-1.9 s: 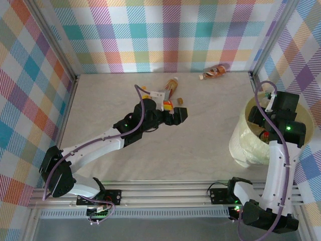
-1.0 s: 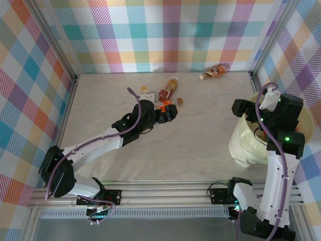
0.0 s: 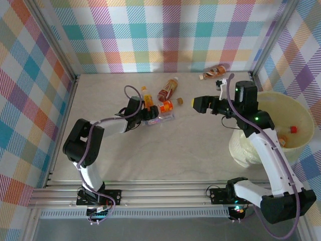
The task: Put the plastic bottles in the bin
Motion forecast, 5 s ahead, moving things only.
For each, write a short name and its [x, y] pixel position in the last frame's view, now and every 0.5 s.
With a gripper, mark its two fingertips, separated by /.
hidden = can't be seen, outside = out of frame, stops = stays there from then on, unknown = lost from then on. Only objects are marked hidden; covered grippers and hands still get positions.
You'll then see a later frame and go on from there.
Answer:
clear plastic bottle: [159, 118] [163, 121] [168, 125] [168, 124] [167, 117] [167, 108] [170, 106] [172, 106] [175, 104] [187, 97] hidden
robot's left gripper: [141, 114]/[155, 111] [149, 122]/[163, 121] [159, 125]/[171, 129] [161, 129]/[170, 133] [162, 122]/[171, 124] [164, 111]/[171, 114] [172, 112]/[177, 115] [172, 111]/[178, 114] [171, 110]/[180, 114] [167, 109]/[179, 115] [155, 108]/[170, 112]
robot's right gripper: [193, 101]/[206, 100] [191, 98]/[204, 99] [189, 97]/[202, 100] [190, 98]/[204, 100] [180, 101]/[193, 101] [174, 96]/[185, 99] [168, 91]/[175, 94] [169, 94]/[174, 96] [170, 95]/[174, 96] [180, 90]/[186, 90] [220, 67]/[230, 66]

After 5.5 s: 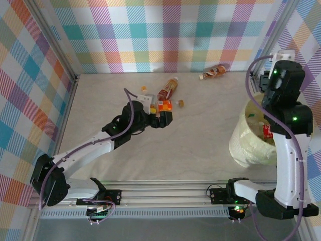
robot's left gripper: [156, 110]/[171, 113] [156, 112]/[171, 114] [154, 112]/[169, 114] [152, 111]/[167, 112] [146, 112]/[162, 112] [136, 114]/[153, 111] [127, 116]/[143, 108] [136, 111]/[150, 104] [142, 112]/[153, 107] [142, 113]/[152, 109] [141, 117]/[148, 114]
robot's right gripper: [275, 72]/[289, 72] [299, 99]/[312, 100] [280, 109]/[305, 112] [243, 89]/[267, 91] [211, 76]/[229, 79] [180, 85]/[195, 88] [169, 102]/[182, 105] [170, 102]/[183, 105] [172, 104]/[186, 107] stops

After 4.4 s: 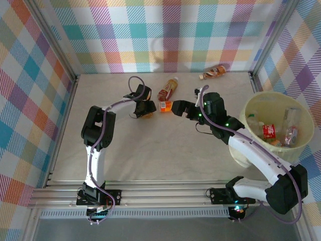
yellow-capped orange juice bottle: [146, 103] [145, 105] [140, 104] [146, 96] [163, 97] [176, 101] [179, 101] [182, 102] [201, 99] [236, 99] [271, 99]
robot's left gripper: [142, 113]/[152, 109] [141, 116]/[149, 113] [138, 115]/[146, 112] [144, 108]/[152, 107] [161, 111]/[167, 113] [173, 114]/[177, 117] [176, 114]/[180, 117] [174, 111]/[182, 116] [163, 103]/[175, 110] [162, 104]/[176, 109] [162, 103]/[177, 106]
robot's right gripper: [172, 105]/[186, 108] [173, 106]/[187, 109] [172, 106]/[187, 109] [171, 102]/[184, 105] [166, 101]/[177, 101] [165, 96]/[175, 95] [169, 97]/[176, 97] [171, 99]/[178, 98] [191, 90]/[201, 89] [238, 82]/[253, 81] [264, 85]/[280, 85]

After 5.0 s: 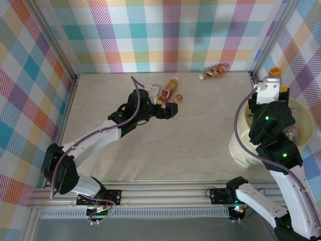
yellow-capped orange juice bottle: [271, 99] [273, 105] [267, 112] [266, 112] [265, 124] stops
robot's left gripper: [162, 103]/[177, 106] [163, 103]/[178, 106] [162, 104]/[177, 106] [159, 104]/[175, 106] [157, 106]/[173, 107] [154, 112]/[170, 111] [151, 115]/[168, 114] [157, 112]/[172, 113] [163, 113]/[173, 114] [165, 113]/[173, 113] [160, 118]/[168, 118]
robot's right gripper: [265, 85]/[280, 86] [267, 97]/[280, 99] [262, 103]/[275, 107] [258, 100]/[281, 109] [249, 95]/[270, 103] [202, 95]/[219, 94] [175, 93]/[193, 92] [179, 95]/[197, 95] [180, 97]/[198, 96] [182, 99]/[200, 98] [182, 101]/[199, 103]

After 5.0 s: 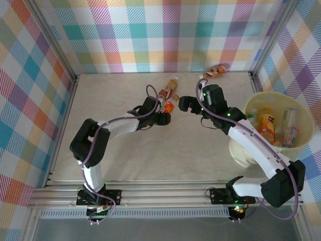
orange-labelled bottle with gold cap: [170, 106] [162, 104] [164, 101] [165, 100] [166, 99] [174, 98] [198, 93] [235, 91] [272, 94] [283, 103] [278, 113]
robot's left gripper: [160, 117]/[168, 118] [156, 117]/[164, 117] [161, 115]/[167, 115] [164, 113]/[169, 113] [164, 113]/[169, 113] [163, 114]/[173, 113] stops
robot's right gripper: [182, 101]/[200, 103] [174, 100]/[189, 103] [164, 94]/[175, 98] [161, 94]/[170, 98] [162, 95]/[168, 98] [169, 93]/[176, 96] [194, 88]/[205, 89] [233, 81]/[248, 82] [270, 90]/[287, 93] [276, 105]/[292, 109] [279, 102]/[289, 111]

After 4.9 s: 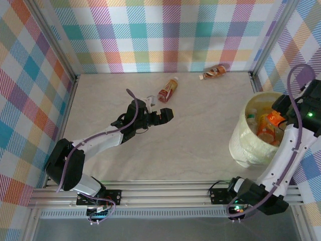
yellow-capped orange juice bottle: [267, 125] [263, 123] [261, 122] [261, 122] [261, 122] hidden hidden [261, 122] [261, 122] hidden [261, 122]
orange-labelled bottle with gold cap: [281, 114] [268, 109] [265, 107] [268, 109] [271, 110] [275, 111] stops
robot's left gripper: [161, 116]/[173, 113] [159, 117]/[171, 114] [158, 118]/[171, 114] [158, 118]/[171, 114] [158, 118]/[170, 114] [153, 117]/[166, 112] [151, 107]/[166, 105] [153, 96]/[168, 98] [158, 93]/[171, 97] [160, 97]/[169, 100] [155, 107]/[164, 108]
robot's right gripper: [281, 104]/[293, 112] [270, 95]/[280, 109] [274, 94]/[288, 111] [249, 89]/[266, 101] [247, 93]/[264, 105] [207, 90]/[222, 94] [181, 92]/[197, 95] [181, 92]/[197, 95] [185, 92]/[202, 93] [201, 93]/[220, 94] [196, 95]/[214, 96]

